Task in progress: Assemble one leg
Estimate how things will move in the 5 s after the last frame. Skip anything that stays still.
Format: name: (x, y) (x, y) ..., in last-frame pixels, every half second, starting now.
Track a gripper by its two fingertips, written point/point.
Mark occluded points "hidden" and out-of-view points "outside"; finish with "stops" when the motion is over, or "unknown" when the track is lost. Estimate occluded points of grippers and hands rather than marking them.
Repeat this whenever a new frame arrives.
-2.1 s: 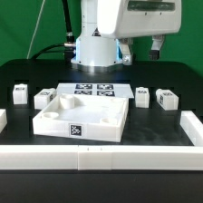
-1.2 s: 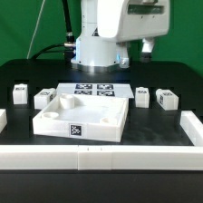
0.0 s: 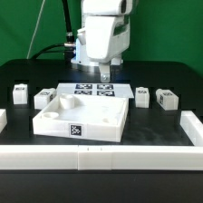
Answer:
white square tabletop: (84, 116) (84, 116) (84, 116) (78, 120) (77, 119) (90, 122) (102, 124) (112, 126) (142, 129) (148, 130) (148, 130)
gripper: (106, 81)/(113, 74) (94, 96)/(102, 87) (91, 107)/(100, 96) (94, 103)/(97, 100) (95, 102)/(96, 101) (101, 103)/(101, 102) (110, 105)/(111, 104) (114, 106)/(114, 105) (138, 110)/(138, 109) (146, 111)/(146, 110) (147, 115)/(145, 107)

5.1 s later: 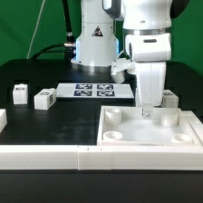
gripper: (147, 116)/(145, 106) (148, 116)/(145, 105) (155, 91)/(156, 82) (151, 91)/(161, 83) (148, 92)/(172, 86) (153, 90)/(180, 87) (156, 89)/(182, 85) (159, 90)/(185, 85) (158, 95)/(183, 91) (157, 102)/(182, 97) (164, 101)/(175, 99)

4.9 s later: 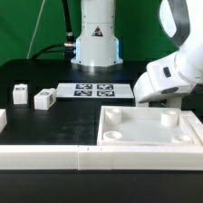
white table leg: (170, 99) (170, 99) (171, 80) (174, 75) (176, 71) (179, 75) (176, 72) (179, 70) (188, 80) (190, 85) (194, 97)
gripper: (162, 101)/(177, 98) (164, 101)/(175, 99) (165, 78)/(177, 76) (167, 75)/(178, 73) (172, 72)/(184, 70) (173, 76)/(185, 74) (170, 72)/(183, 70) (173, 70)/(186, 68) (189, 82)/(201, 79) (184, 83)/(198, 82) (194, 94)/outside

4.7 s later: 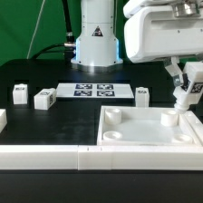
white square tabletop: (148, 130) (148, 130) (148, 130) (145, 129) (142, 128) (140, 128) stops
white table leg: (190, 86) (197, 104) (194, 110) (189, 112) (185, 114) (182, 115) (179, 116) stops
gripper: (186, 85)/(200, 83) (194, 104)/outside (190, 109)/outside (182, 110)/(197, 108) (179, 114)/(194, 112) (172, 114)/(188, 112) (163, 115)/(196, 111) (165, 105)/(200, 101) (167, 100)/(201, 95) (166, 104)/(201, 95) (172, 105)/outside

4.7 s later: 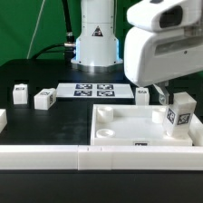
white square tabletop: (139, 128) (139, 128) (139, 128) (139, 128) (139, 128) (140, 128) (143, 128) (146, 128) (147, 129) stops
white table leg: (179, 116) (177, 116) (176, 116) (175, 115) (174, 115) (175, 116) (179, 116) (183, 117) (186, 117) stops
gripper: (170, 103)/outside (169, 106)/outside (165, 113)/(199, 100) (155, 114)/(188, 102) (163, 113)/(181, 106) (165, 112)/(181, 107) (171, 111)/(190, 111) (177, 111)/(194, 115) (183, 109)/(199, 115) (176, 110)/outside (179, 115)/outside

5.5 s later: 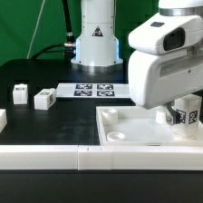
white table leg: (186, 117) (186, 117) (186, 117) (186, 117) (188, 118) (189, 120) stops
gripper: (178, 122)/outside (183, 119)/outside (185, 118)/(201, 112) (179, 118)/(199, 116) (176, 117)/(194, 120) (178, 115)/(190, 121) (181, 115)/(187, 122) (176, 111)/(201, 124) (176, 115)/outside (173, 118)/outside (177, 120)/outside

